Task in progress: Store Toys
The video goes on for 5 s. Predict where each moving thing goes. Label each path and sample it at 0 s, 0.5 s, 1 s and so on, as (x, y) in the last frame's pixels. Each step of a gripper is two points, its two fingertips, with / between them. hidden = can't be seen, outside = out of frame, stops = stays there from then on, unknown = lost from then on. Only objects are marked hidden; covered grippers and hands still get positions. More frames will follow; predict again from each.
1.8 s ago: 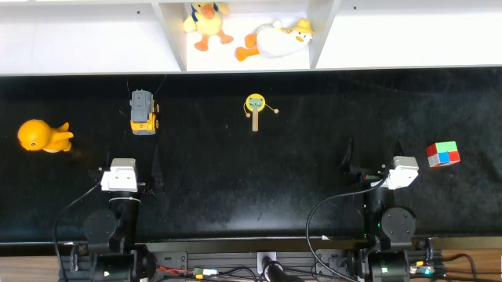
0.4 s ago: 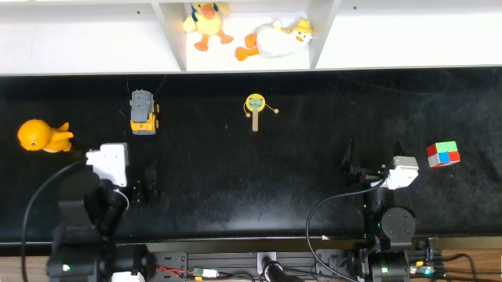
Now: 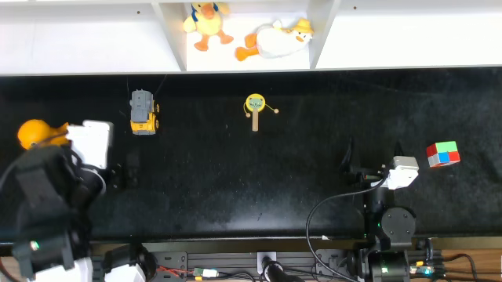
orange dinosaur toy: (44, 136) (44, 136) (44, 136) (44, 136) (44, 136) (44, 136) (44, 136) (43, 136) (39, 131) (36, 105) (33, 75)
robot's left gripper: (97, 145)/(142, 150) (67, 137)/(109, 142) (41, 168)/(85, 166) (16, 166)/(59, 163) (3, 156)/(46, 154) (3, 151)/(44, 150) (6, 138)/(48, 140) (18, 137)/(36, 138) (31, 135)/(32, 135) (20, 109)/(22, 109) (12, 78)/(13, 77)

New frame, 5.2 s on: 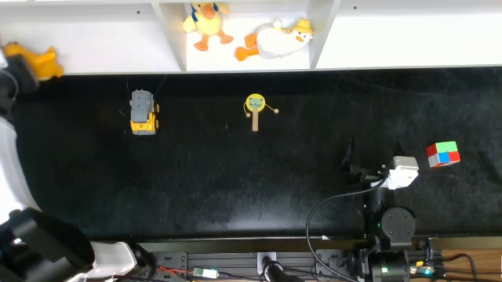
orange dinosaur toy: (32, 63) (39, 52) (40, 49) (41, 48) stops
robot's left gripper: (16, 67)/(18, 66) (27, 52)/(29, 52) (29, 54)/(31, 53) (34, 50)/(36, 49) (37, 46)/(39, 45) (37, 44)/(40, 44) (24, 47)/(54, 40) (16, 47)/(60, 37) (15, 45)/(59, 35) (14, 52)/(59, 41) (12, 91)/(61, 78)

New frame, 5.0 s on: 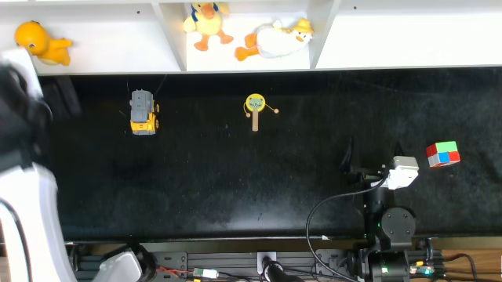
yellow and grey toy truck: (144, 113) (144, 113) (144, 113) (144, 113) (143, 113) (142, 112) (138, 101) (132, 87) (128, 69) (130, 45) (131, 45)
robot's left gripper: (12, 91)/(61, 78) (91, 141)/(132, 135) (125, 126)/(161, 124) (128, 121)/(160, 119) (126, 116)/(156, 113) (131, 114)/(149, 113) (130, 116)/(148, 115) (115, 102)/(135, 99) (114, 67)/(134, 64) (119, 48)/(138, 45) (113, 55)/(151, 49)

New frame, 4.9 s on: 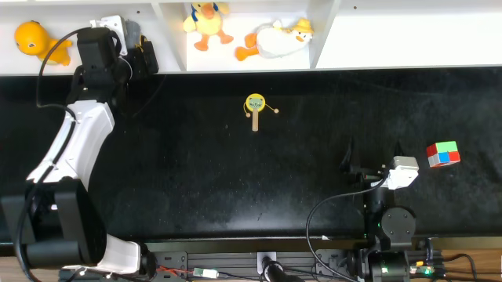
robot's left gripper: (112, 50)/(150, 45) (95, 79)/(137, 71) (94, 142)/(138, 134) (107, 148)/(148, 142) (107, 146)/(151, 144) (112, 145)/(155, 145) stops
robot's right gripper: (355, 138)/(398, 141) (355, 138)/(398, 141) (355, 138)/(398, 141) (355, 138)/(398, 141) (355, 138)/(398, 141) (355, 138)/(398, 141) (355, 138)/(398, 141) (348, 139)/(392, 140) (333, 141)/(378, 142) (275, 136)/(316, 138) (245, 144)/(283, 146)

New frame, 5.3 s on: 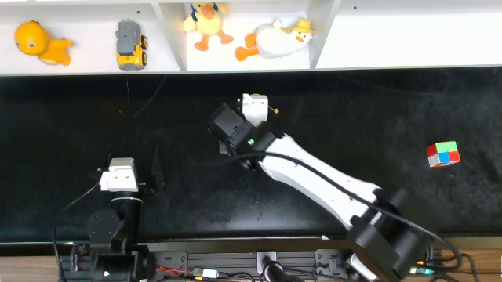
yellow rattle drum: (256, 109) (256, 109) hidden hidden hidden (258, 110) (301, 115) hidden hidden (354, 41) (349, 34)
robot's right gripper: (235, 137)/(274, 136) (242, 130)/(279, 129) (240, 120)/(276, 118) (241, 131)/(277, 128) (256, 129)/(264, 129) (257, 132)/(261, 131) (291, 141)/(296, 140) (356, 142)/(361, 142) (368, 97)/(373, 96) (357, 60)/(362, 58) (350, 56)/(360, 53)

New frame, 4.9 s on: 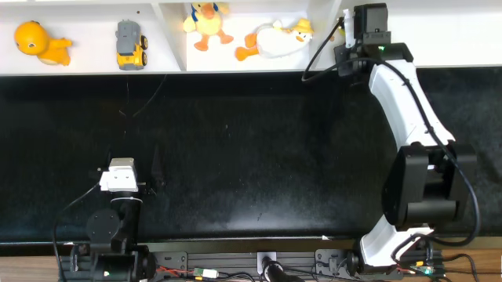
robot's right gripper: (353, 55)/(357, 54) (338, 60)/(370, 51) (341, 101)/(382, 93) (345, 136)/(387, 130) (351, 131)/(393, 127) (413, 179)/(457, 179) (445, 198)/(486, 196) (432, 177)/(470, 170) (425, 160)/(462, 155) (428, 157)/(457, 155) (433, 157)/(452, 155)

